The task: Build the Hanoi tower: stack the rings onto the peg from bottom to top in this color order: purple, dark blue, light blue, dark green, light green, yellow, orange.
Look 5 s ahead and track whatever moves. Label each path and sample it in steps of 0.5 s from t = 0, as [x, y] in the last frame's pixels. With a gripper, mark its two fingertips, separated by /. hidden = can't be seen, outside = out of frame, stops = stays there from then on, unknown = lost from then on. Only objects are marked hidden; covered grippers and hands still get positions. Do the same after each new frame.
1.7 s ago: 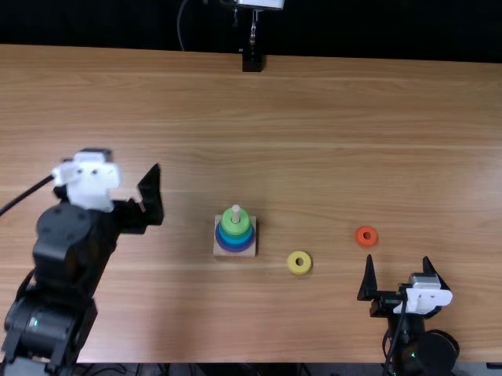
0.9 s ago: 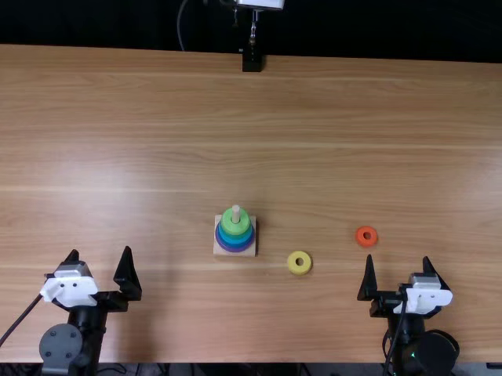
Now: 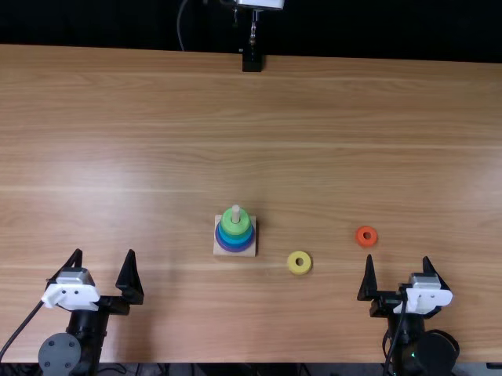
robot's right gripper: [370, 255]/[424, 256] [370, 255]/[424, 256] [370, 255]/[424, 256] [370, 255]/[424, 256] [370, 255]/[424, 256] [371, 255]/[425, 256] [394, 216]/[456, 216] [311, 208]/[361, 189] [295, 248]/[337, 230] [277, 259]/[318, 241] [275, 264]/[316, 247]

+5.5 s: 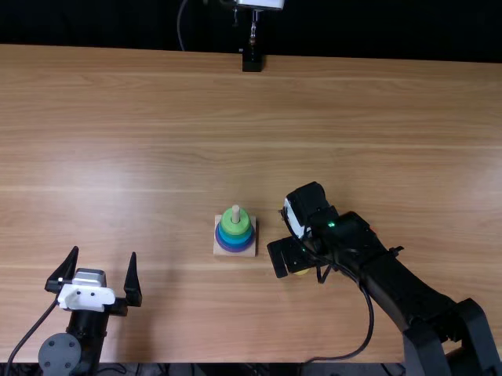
robot's right gripper: [273, 261]/[313, 247] [276, 270]/[318, 256] [283, 268]/[315, 257] [288, 266]/[309, 257] [276, 234]/[299, 224] [284, 214]/[309, 203] [256, 206]/[282, 192] [238, 212]/[263, 198] [228, 212]/[252, 197] [223, 211]/[247, 196] [221, 213]/[244, 198]

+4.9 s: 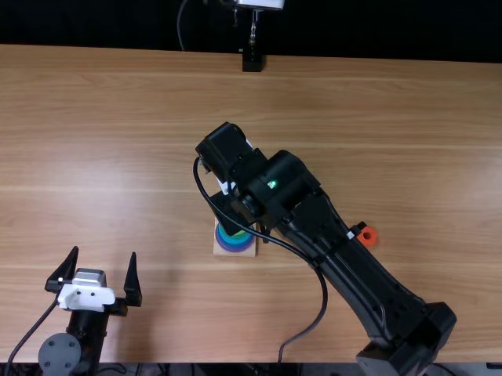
robot's right gripper: [221, 213]/[244, 198] [221, 213]/[244, 198] [214, 219]/[249, 196] [205, 205]/[247, 178] [286, 149]/[333, 138] [329, 189]/[373, 179] [337, 214]/[380, 207] [342, 217]/[385, 212] [341, 224]/[383, 219] [342, 230]/[384, 225] [342, 239]/[384, 233]

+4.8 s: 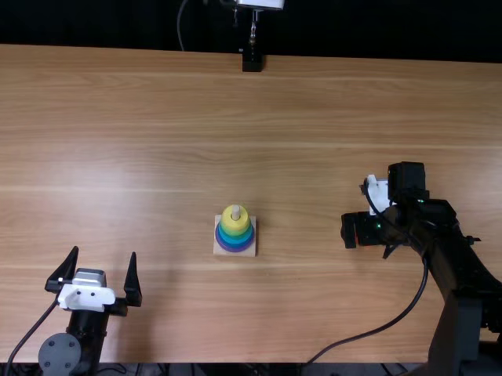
orange ring: [366, 236] [366, 236] hidden hidden hidden hidden hidden [264, 197] [264, 197] hidden hidden
robot's right gripper: [342, 231]/[384, 226] [343, 239]/[384, 233] [354, 236]/[373, 233] [354, 237]/[373, 234] [360, 232]/[379, 229] [334, 205]/[354, 197] [281, 209]/[298, 194] [257, 209]/[274, 190] [252, 209]/[269, 190] [242, 214]/[259, 196] [233, 206]/[249, 189]

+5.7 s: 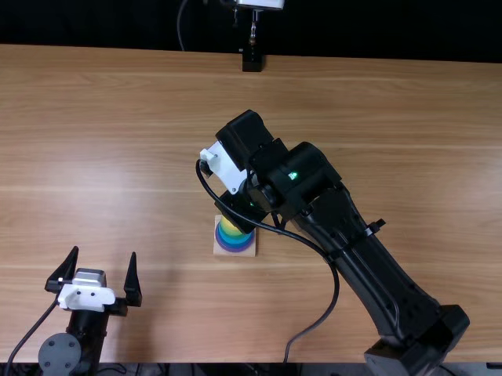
robot's right gripper: [224, 213]/[240, 195] [224, 213]/[241, 195] [224, 214]/[241, 196] [226, 216]/[242, 198] [225, 216]/[241, 199] [225, 216]/[243, 198] [204, 195]/[235, 163] [279, 138]/[326, 112] [359, 202]/[420, 186] [367, 254]/[421, 250] [368, 256]/[422, 255]

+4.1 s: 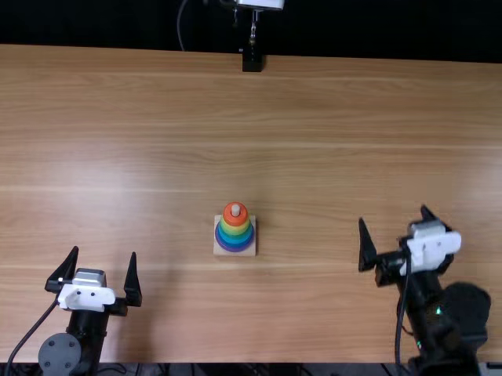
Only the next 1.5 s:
robot's right gripper: [361, 215]/[421, 201] [368, 254]/[423, 251] stops

